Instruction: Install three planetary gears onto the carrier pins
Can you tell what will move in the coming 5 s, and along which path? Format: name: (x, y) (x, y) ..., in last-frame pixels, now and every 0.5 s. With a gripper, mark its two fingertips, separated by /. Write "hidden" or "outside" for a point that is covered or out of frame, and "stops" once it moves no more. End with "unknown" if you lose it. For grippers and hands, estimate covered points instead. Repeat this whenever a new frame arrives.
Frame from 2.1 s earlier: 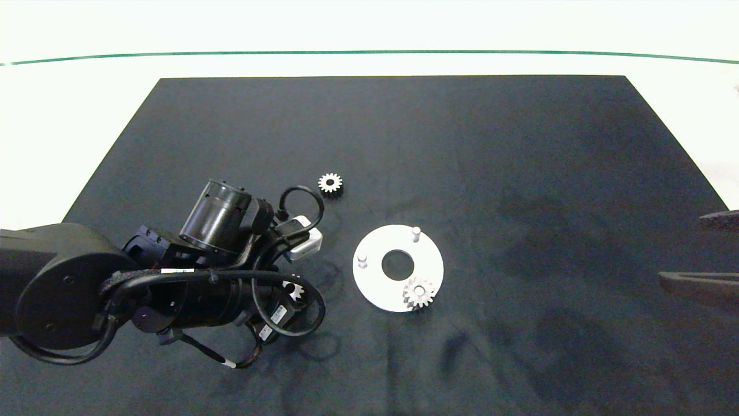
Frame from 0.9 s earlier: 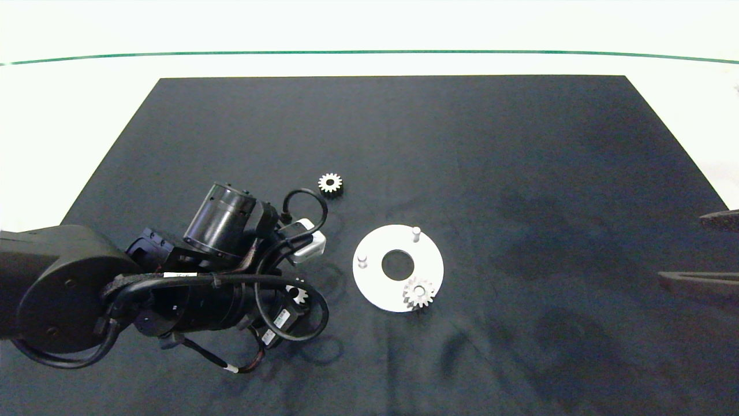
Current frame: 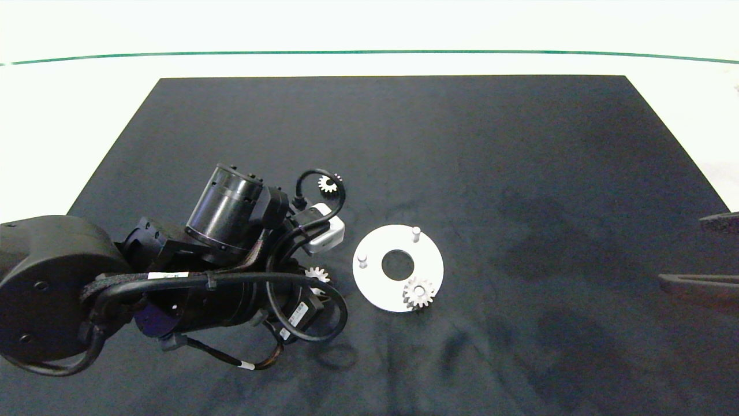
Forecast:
small silver gear: (316, 281) (334, 276) (345, 275) (363, 269) (372, 266) (370, 260) stops
robot's left gripper: (312, 283)/(318, 290) (330, 277)/(336, 285) (341, 275)/(347, 283) (358, 268)/(365, 276) (366, 263)/(373, 270) (362, 255)/(368, 262) (358, 250)/(364, 257) (355, 253)/(361, 260) (358, 256)/(364, 263) (360, 256)/(365, 264) (343, 234)/(383, 286)
robot's right gripper: (662, 269)/(709, 216) (679, 269)/(723, 215) (691, 274)/(733, 218) (704, 279)/outside (703, 282)/outside (702, 284)/outside (700, 288)/outside stops

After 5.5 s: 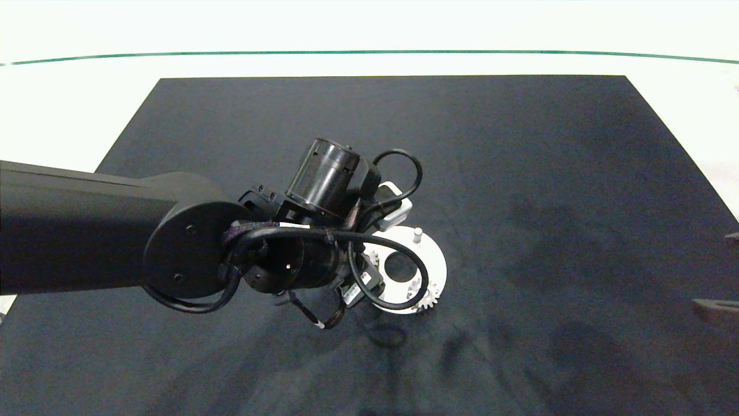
robot's left gripper: (341, 232)/(380, 285) (325, 200)/(369, 247) (300, 188)/(357, 211) (316, 176)/(372, 191) (298, 172)/(352, 184) (290, 176)/(342, 187) (299, 179)/(350, 188) (306, 180)/(357, 189) (310, 181)/(356, 188) (315, 182)/(352, 187) (320, 183)/(349, 188)
robot's right gripper: (697, 293)/(736, 233) (708, 302)/outside (718, 313)/outside (719, 318)/outside stops

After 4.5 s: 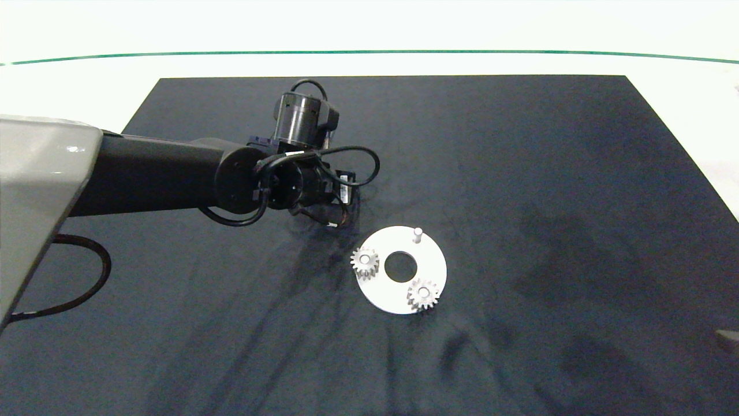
small silver gear: hidden hidden hidden hidden hidden hidden hidden (389, 206) (417, 218) hidden hidden
robot's left gripper: (315, 182)/(352, 187) (319, 183)/(349, 187) (325, 186)/(347, 189) (330, 187)/(344, 189) (334, 189)/(342, 190) (341, 188)/(349, 189) (352, 197)/(362, 199) (385, 212)/(396, 215) (409, 221)/(420, 225) (419, 227)/(430, 232) (424, 228)/(434, 233)
robot's right gripper: (721, 323)/outside (721, 323)/outside (721, 323)/outside (721, 323)/outside (721, 323)/outside (721, 322)/outside (738, 318)/outside outside outside outside outside

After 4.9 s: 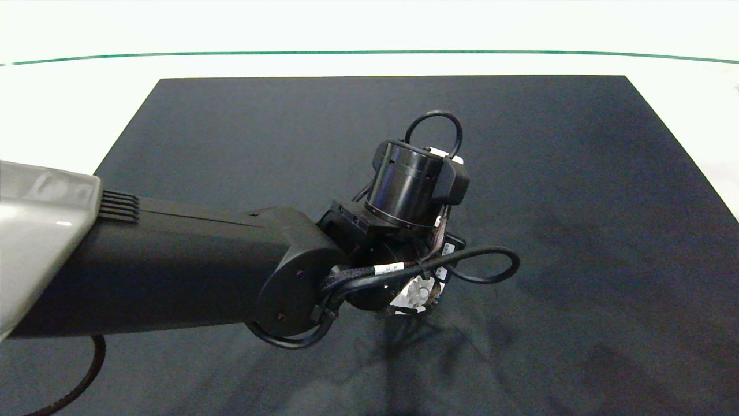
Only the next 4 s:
robot's left gripper: (423, 227)/(434, 232) (421, 228)/(430, 233) (415, 224)/(424, 229) (412, 229)/(422, 234) (392, 218)/(447, 249) (388, 220)/(443, 251) (355, 202)/(416, 234) (235, 206)/(310, 240) (5, 221)/(109, 237)

